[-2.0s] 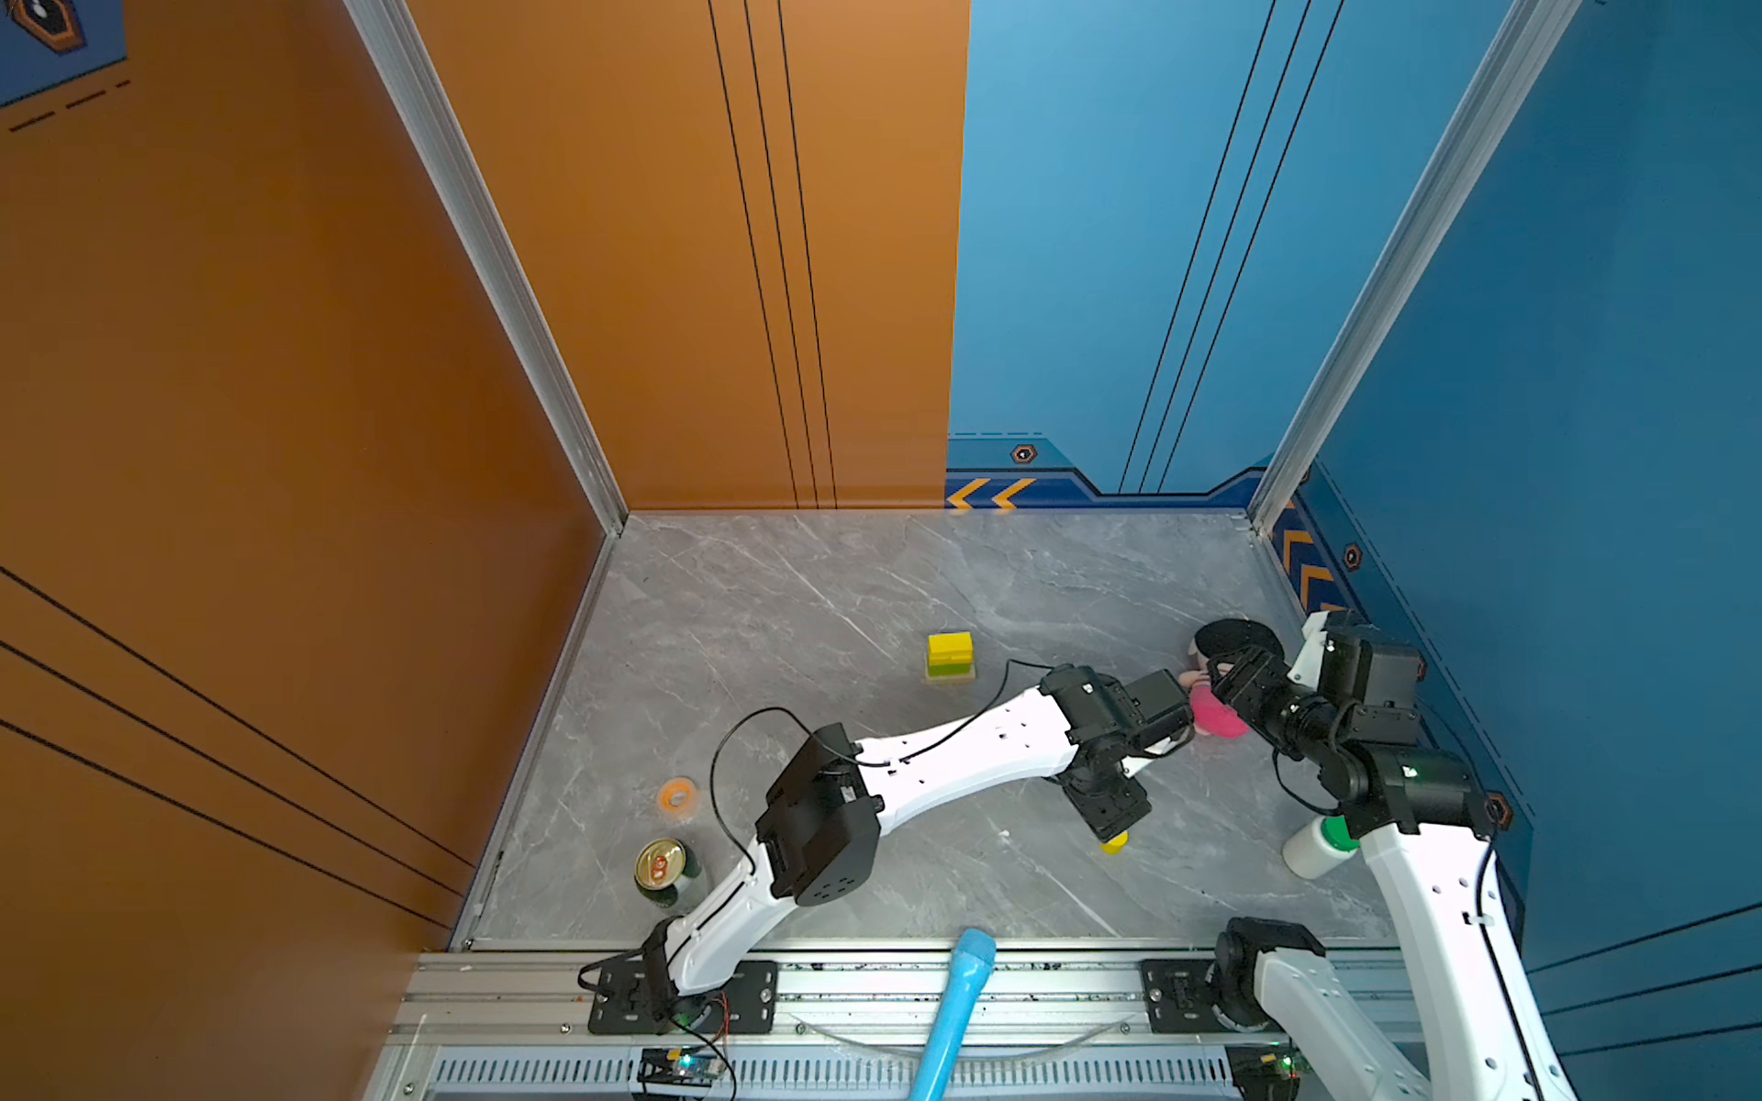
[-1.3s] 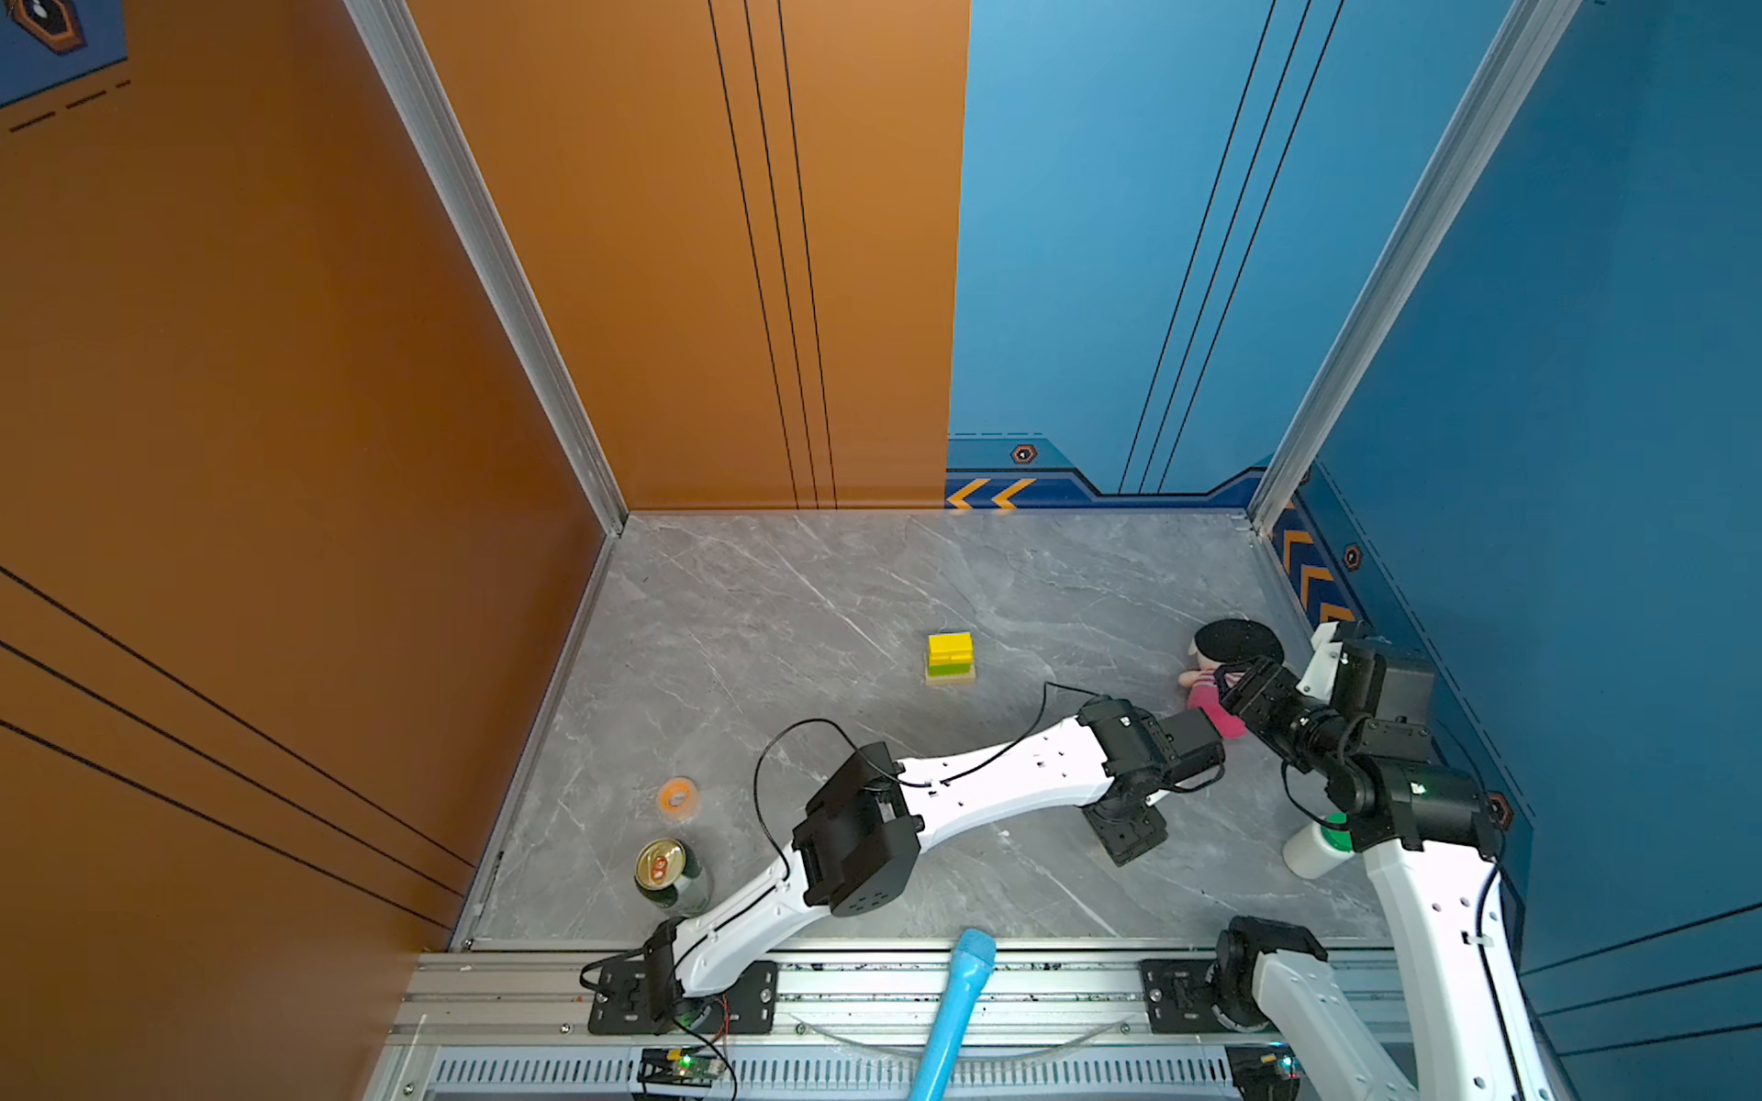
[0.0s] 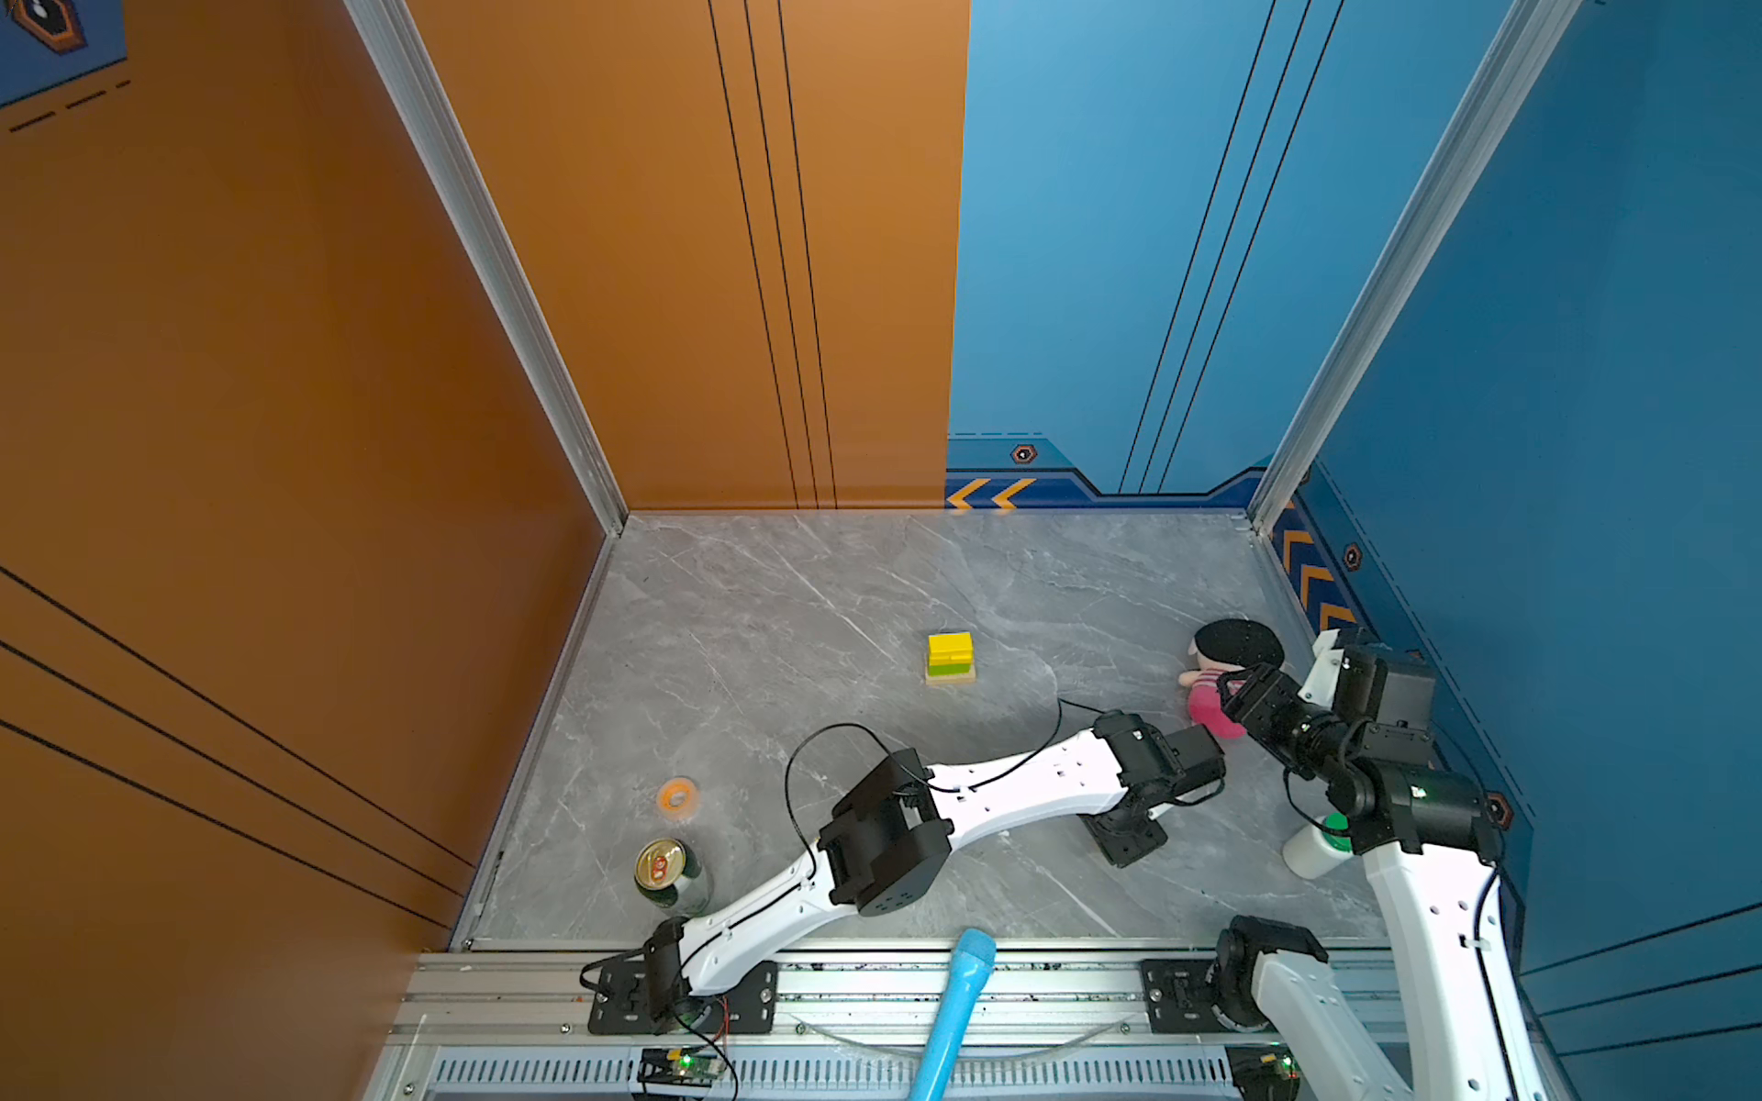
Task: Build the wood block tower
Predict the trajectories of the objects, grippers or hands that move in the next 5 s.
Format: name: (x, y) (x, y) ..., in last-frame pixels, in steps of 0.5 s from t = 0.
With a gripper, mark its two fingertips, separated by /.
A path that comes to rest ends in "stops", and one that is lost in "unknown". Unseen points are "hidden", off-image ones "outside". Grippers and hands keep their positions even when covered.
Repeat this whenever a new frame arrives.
robot's left gripper: (1104, 827)/(1120, 852) (1107, 830)/(1120, 849) (1097, 820)/(1109, 839) (1072, 788)/(1086, 806) (1046, 734)/(1062, 750) (977, 666)/(994, 678) (951, 630)/(968, 640) stops
robot's right gripper: (1221, 679)/(1256, 709) (1220, 680)/(1255, 711) (1216, 681)/(1250, 711) (1211, 682)/(1245, 712) (1206, 682)/(1239, 713) (1188, 677)/(1221, 706) stops

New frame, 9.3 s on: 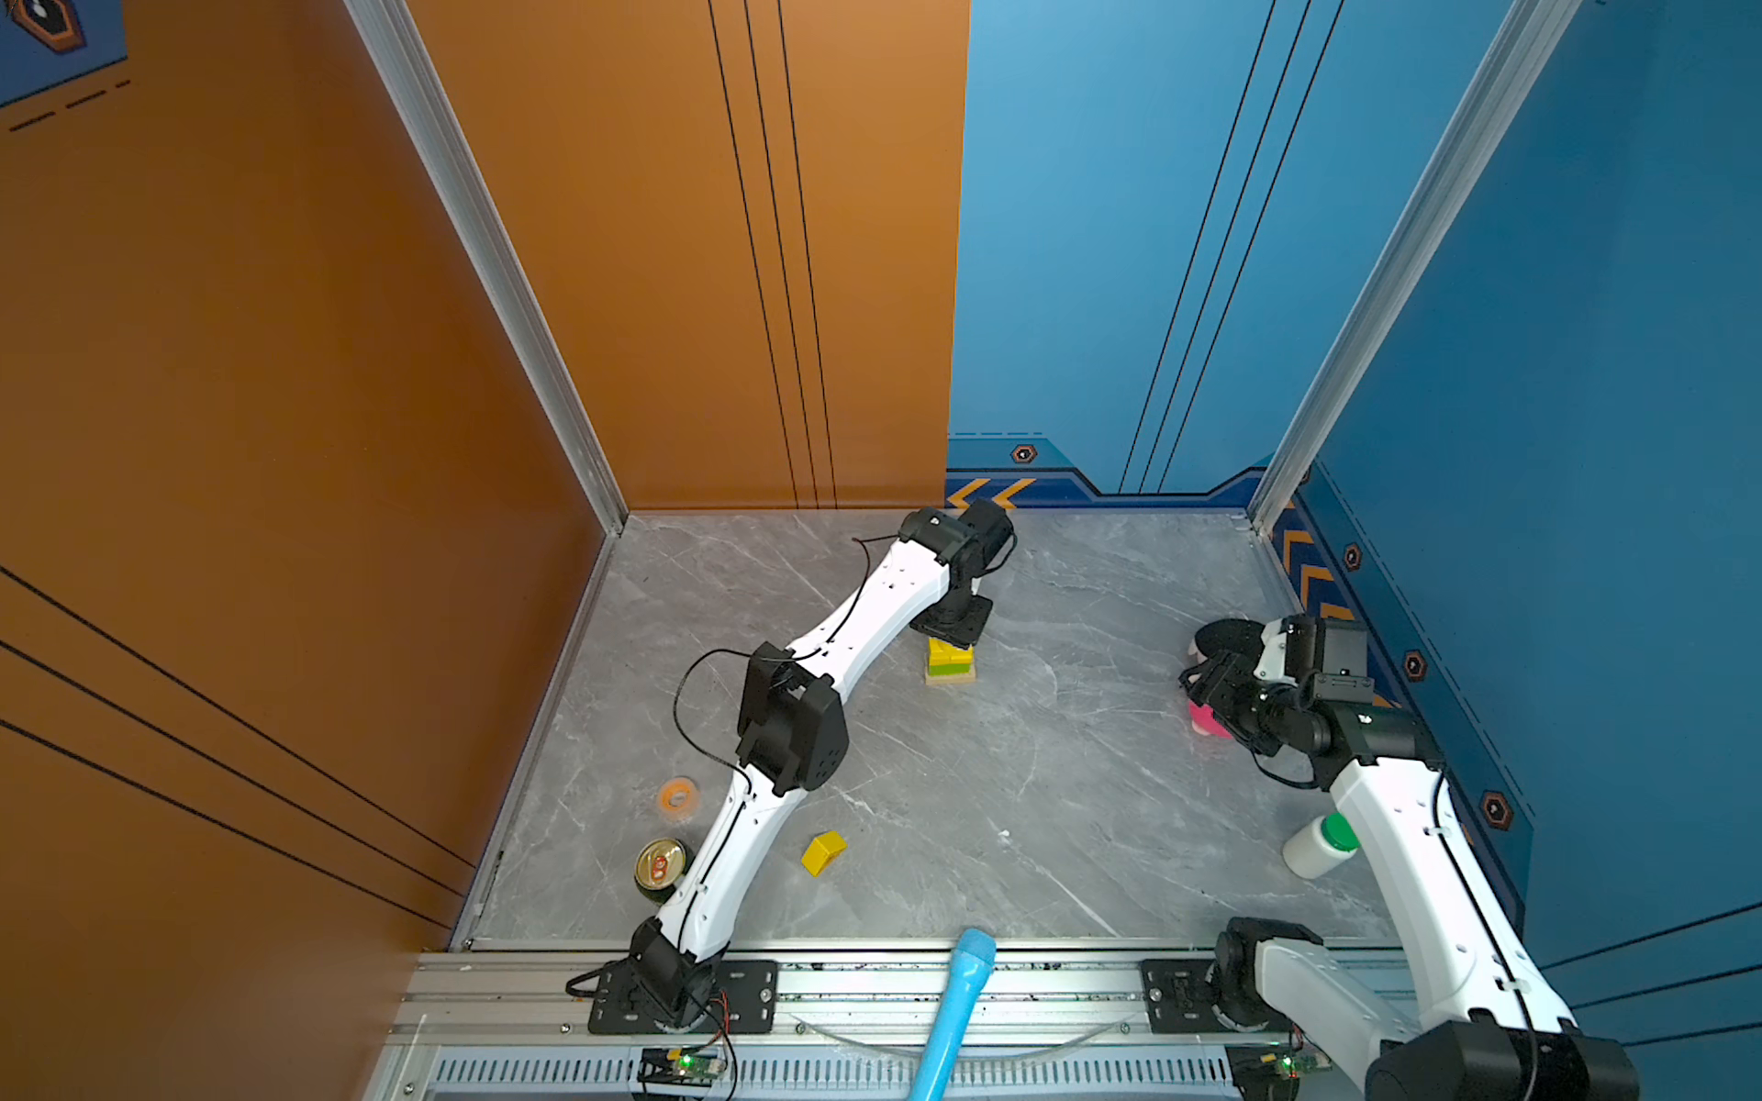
robot's left gripper: (936, 633)/(959, 642) (932, 629)/(967, 642) (927, 592)/(974, 607) (840, 639)/(891, 656) (788, 781)/(839, 794) (803, 816)/(852, 833) (811, 830)/(857, 851) (805, 838)/(850, 858) stops
robot's right gripper: (1182, 676)/(1215, 705) (1182, 676)/(1215, 705) (1177, 674)/(1211, 703) (1150, 669)/(1186, 696) (1114, 678)/(1153, 700) (1108, 680)/(1149, 702) stops

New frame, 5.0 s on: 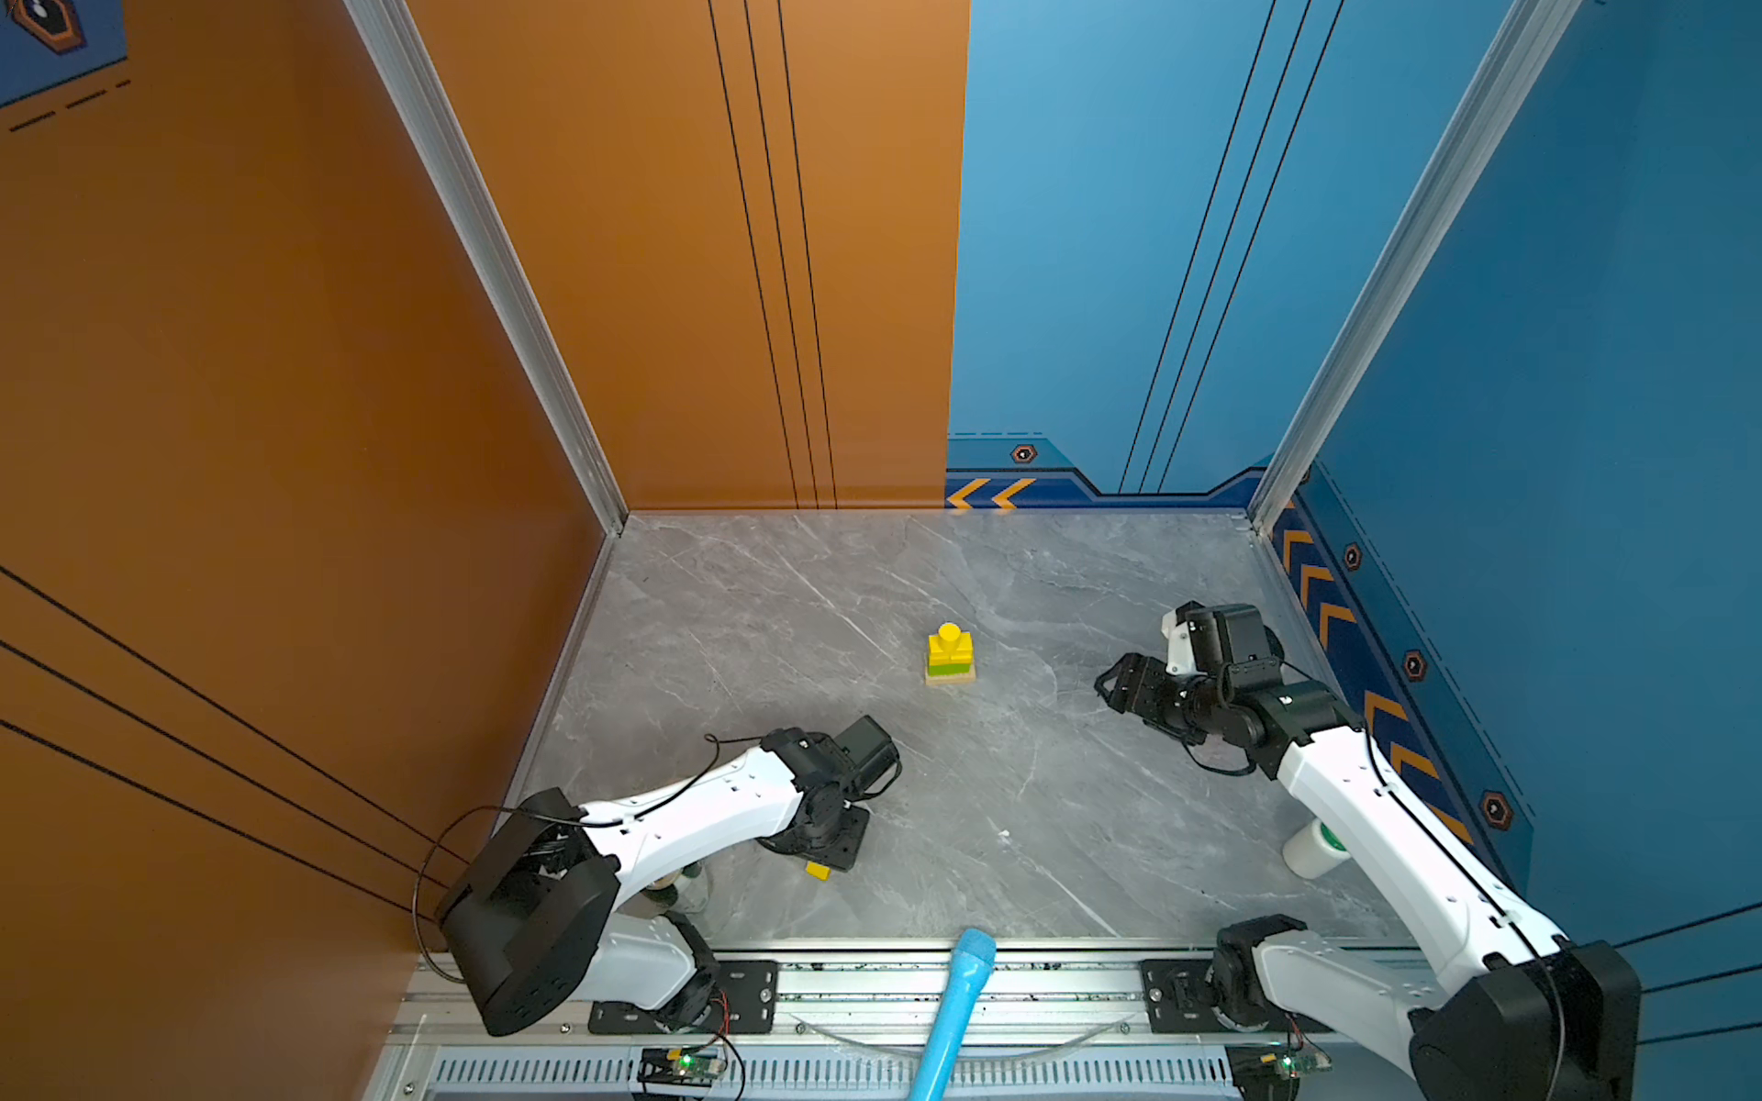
robot's left gripper: (810, 844)/(841, 854) (811, 852)/(841, 862) (811, 850)/(839, 859) (814, 851)/(833, 856) (859, 749)/(878, 756) (916, 661)/(931, 674) (942, 622)/(950, 639) stops

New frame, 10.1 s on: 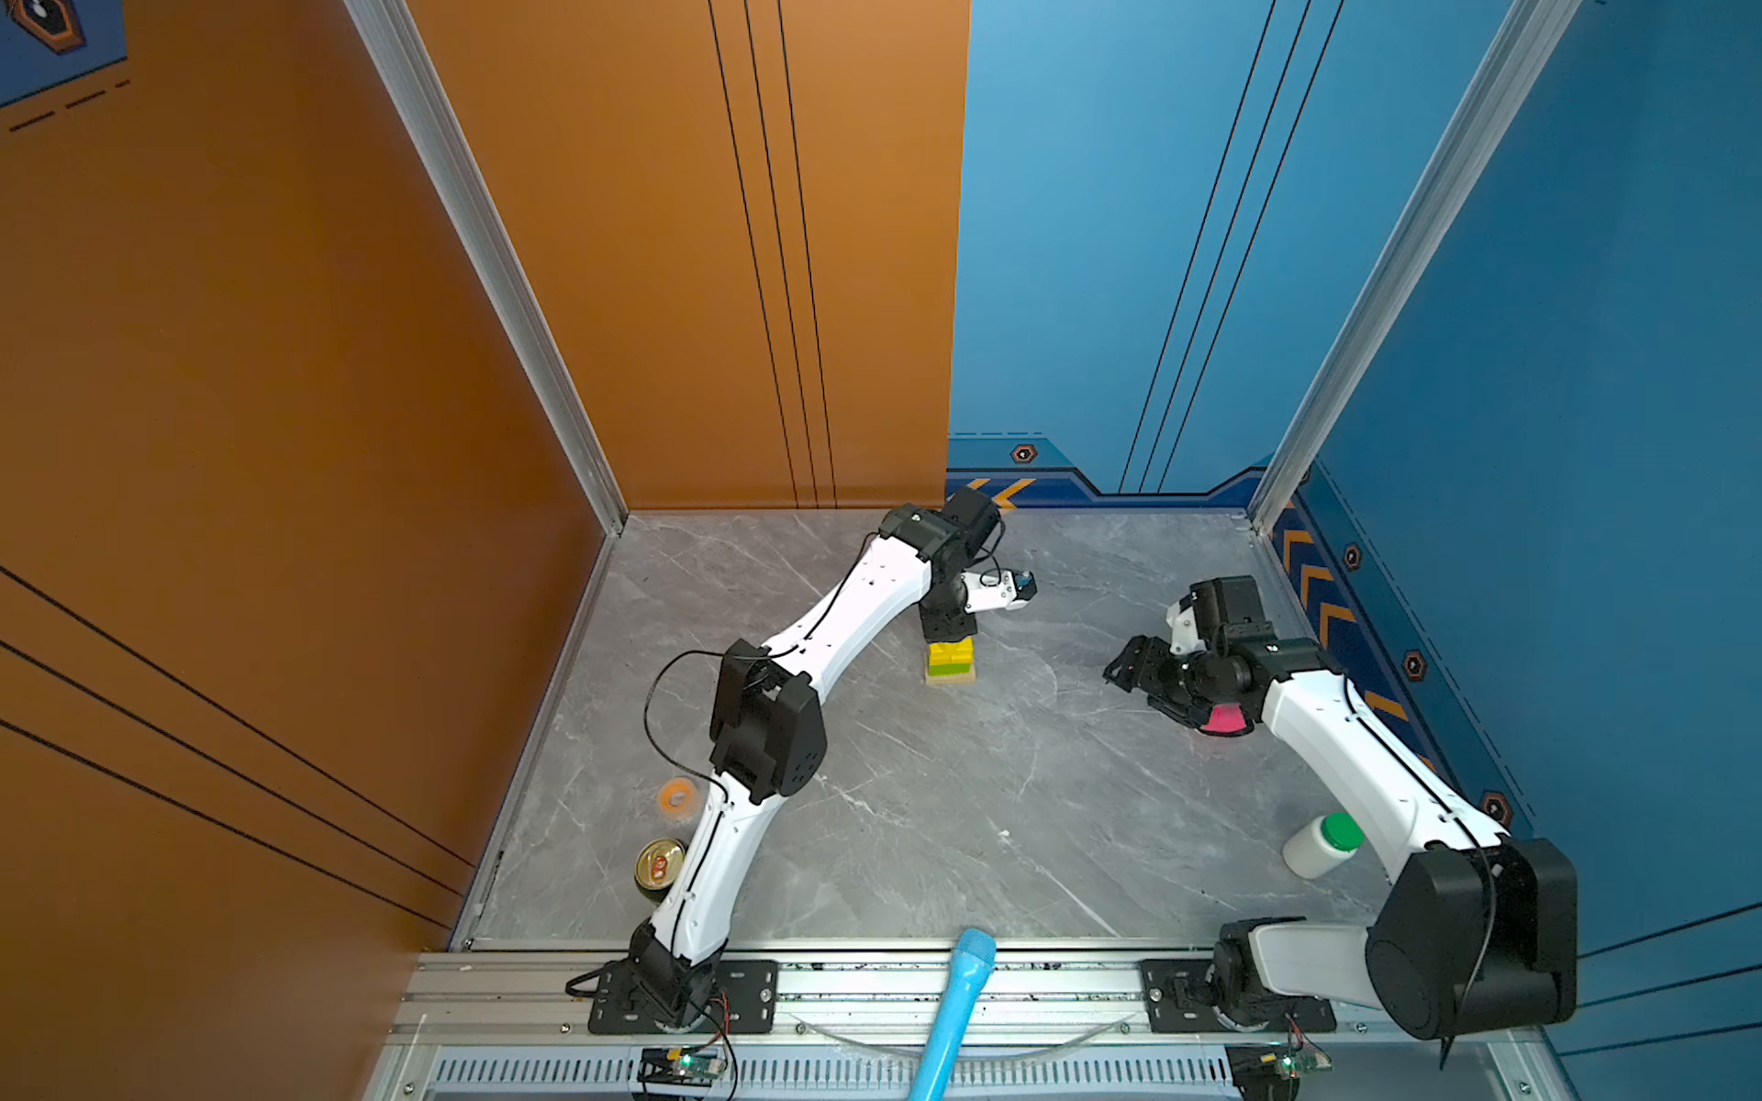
robot's left gripper: (952, 614)/(957, 640) (949, 607)/(958, 648) (949, 578)/(967, 638) (940, 525)/(972, 586) (908, 583)/(951, 624) (728, 609)/(805, 617) (672, 673)/(744, 667) (682, 677)/(750, 673) (704, 672)/(767, 674) (692, 666)/(756, 664) (692, 666)/(756, 664)
robot's right gripper: (1106, 674)/(1147, 698) (1106, 674)/(1147, 698) (1107, 672)/(1147, 696) (1101, 665)/(1142, 688) (1105, 660)/(1145, 682) (1139, 633)/(1200, 662) (1156, 660)/(1226, 666) (1142, 665)/(1207, 669) stops

